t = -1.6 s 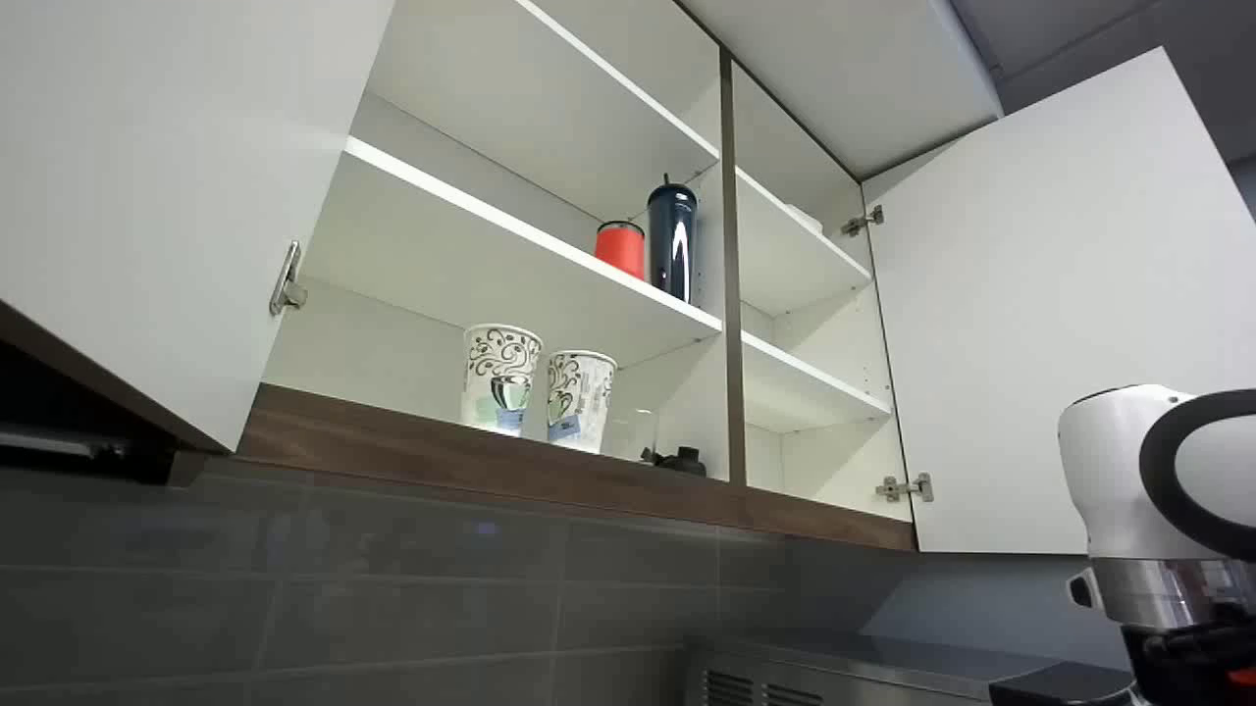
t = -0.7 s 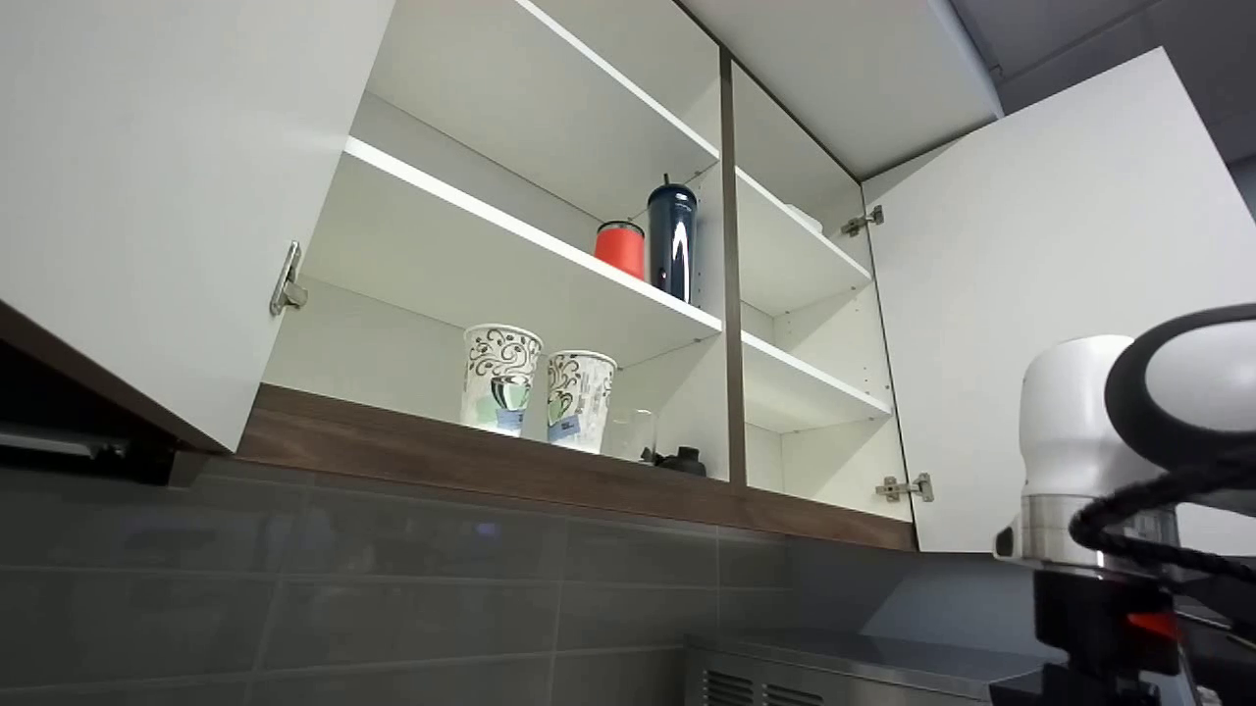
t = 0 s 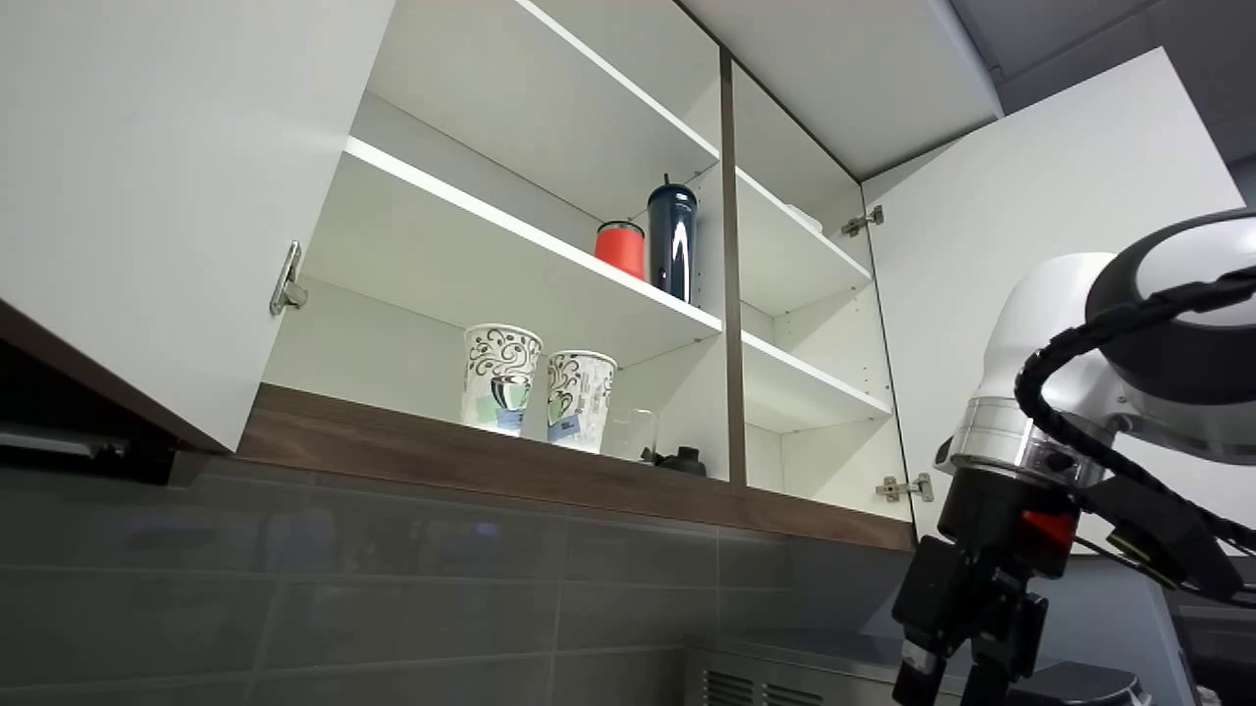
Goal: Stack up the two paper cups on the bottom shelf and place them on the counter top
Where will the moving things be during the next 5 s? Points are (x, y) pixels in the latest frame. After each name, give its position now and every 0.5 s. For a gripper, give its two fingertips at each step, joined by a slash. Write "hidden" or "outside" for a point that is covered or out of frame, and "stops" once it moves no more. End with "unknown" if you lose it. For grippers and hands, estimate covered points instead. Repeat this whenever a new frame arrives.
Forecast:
patterned paper cup: (579, 402) (579, 402) (579, 402) (579, 402) (579, 402) (579, 402) (579, 402) (580, 397) (585, 382) (594, 365) (593, 345)
gripper: outside (901, 607)/(814, 562) (748, 455)/(670, 391) (739, 453)/(663, 391) (684, 404)/(624, 346) (639, 378)/(590, 322) (641, 386)/(591, 336) (633, 395)/(601, 369) (630, 377)/(627, 375) (638, 370)/(637, 368) (636, 364)/(635, 362)

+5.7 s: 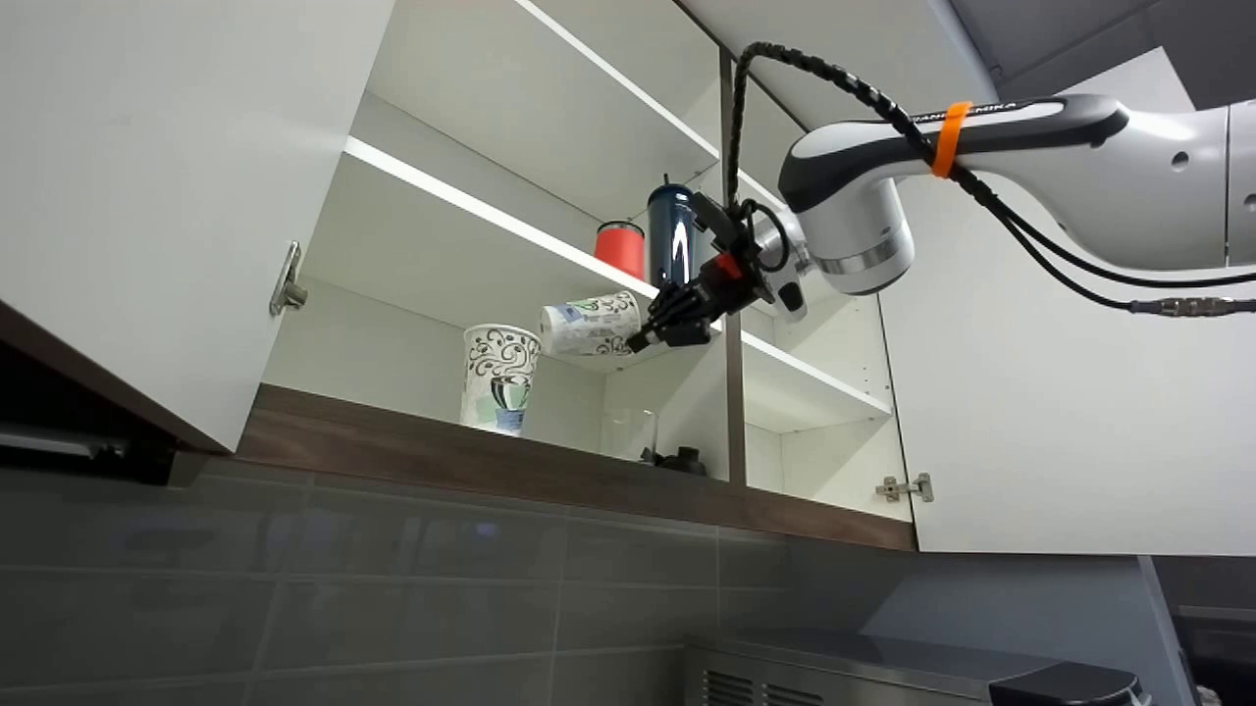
patterned paper cup: (591, 326) (581, 322) (570, 322) (564, 326) (556, 337) (544, 350) (531, 363) (488, 365) (493, 366) stops
gripper: (630, 350)/(629, 348) (619, 349)/(619, 347) (607, 347)/(606, 345) (604, 351)/(603, 349) (607, 349)/(606, 347) (608, 339)/(607, 337) (604, 349)/(583, 328) (610, 374)/(557, 327) (592, 384)/(536, 335) stops

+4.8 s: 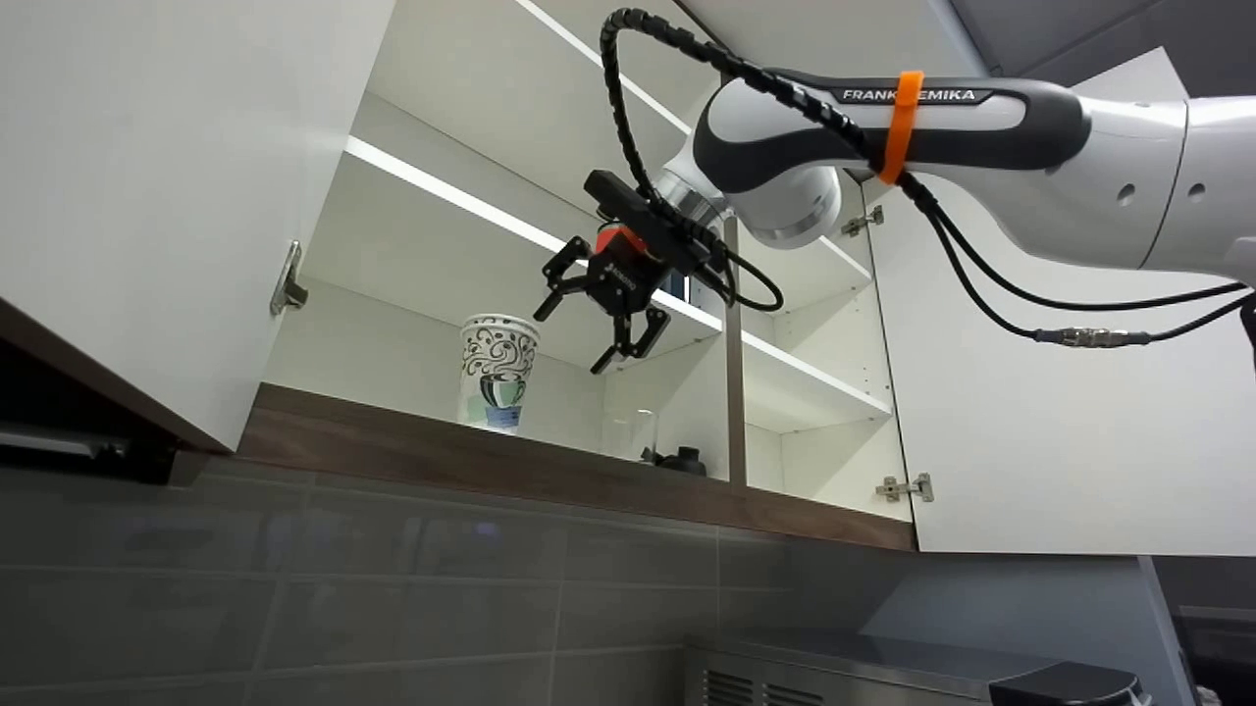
patterned paper cup: (496, 367) (503, 366) (512, 363) (552, 356) (594, 365) (652, 445) (710, 564) (729, 634) (740, 677) hidden hidden
patterned paper cup: (494, 378) (501, 378) (508, 375) (547, 367) (588, 375) (647, 458) (708, 578) (727, 649) (738, 692) hidden hidden
gripper: (593, 372)/(540, 323) (578, 383)/(528, 342) (552, 374)/(535, 360) (581, 360)/(578, 358) (625, 371)/(622, 369) (677, 437)/(674, 435) (739, 563)/(737, 562) (762, 643)/(759, 642) outside outside outside

